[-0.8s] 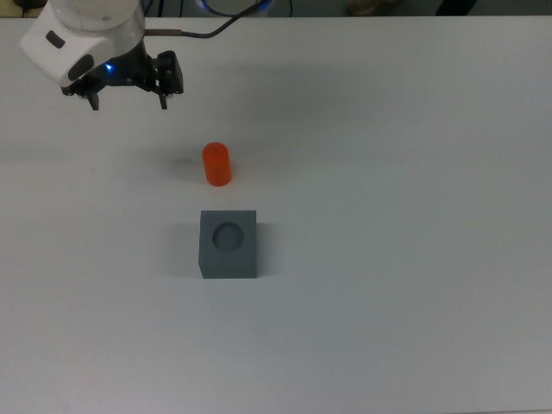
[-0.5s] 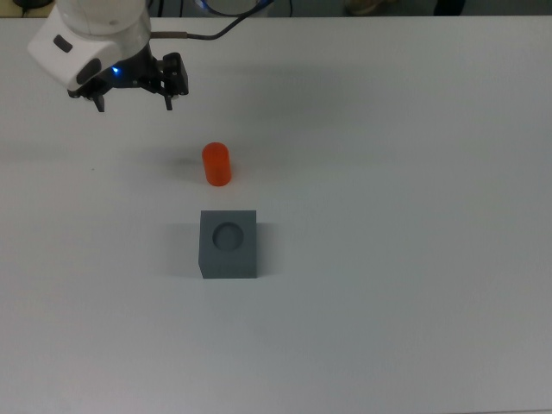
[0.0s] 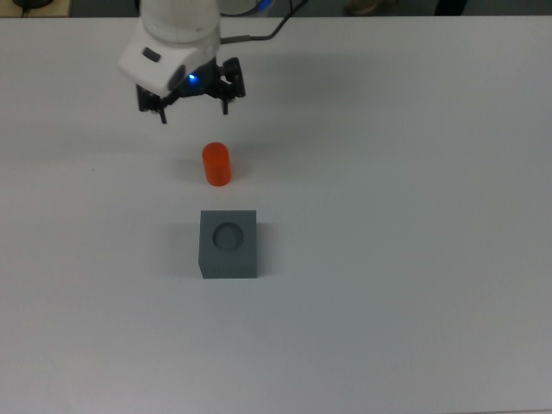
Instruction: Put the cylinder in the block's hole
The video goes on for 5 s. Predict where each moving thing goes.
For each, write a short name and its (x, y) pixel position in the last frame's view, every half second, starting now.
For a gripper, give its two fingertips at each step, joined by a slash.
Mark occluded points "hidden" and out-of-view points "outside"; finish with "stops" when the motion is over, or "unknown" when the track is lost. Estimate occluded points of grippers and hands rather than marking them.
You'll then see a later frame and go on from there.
orange cylinder: (216, 164) (216, 164) (218, 164) (223, 165) (223, 194) (224, 219) (225, 224) stops
gripper: (169, 121)/(225, 112) (194, 154)/(244, 143) (205, 165)/(237, 158) (208, 163)/(238, 158) (205, 186)/(237, 180) (207, 213)/(239, 208) (209, 221)/(240, 215) (195, 213)/(248, 204) (163, 138)/(226, 129) (144, 134)/(206, 128) (147, 131)/(209, 124)

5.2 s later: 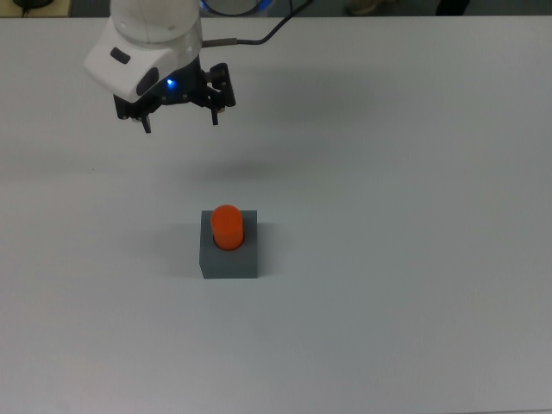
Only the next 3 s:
gripper: (151, 128)/(212, 120) (152, 111)/(215, 103) (154, 108)/(217, 100) (151, 96)/(215, 88) (151, 97)/(215, 88) (150, 97)/(215, 88) (146, 94)/(212, 86)

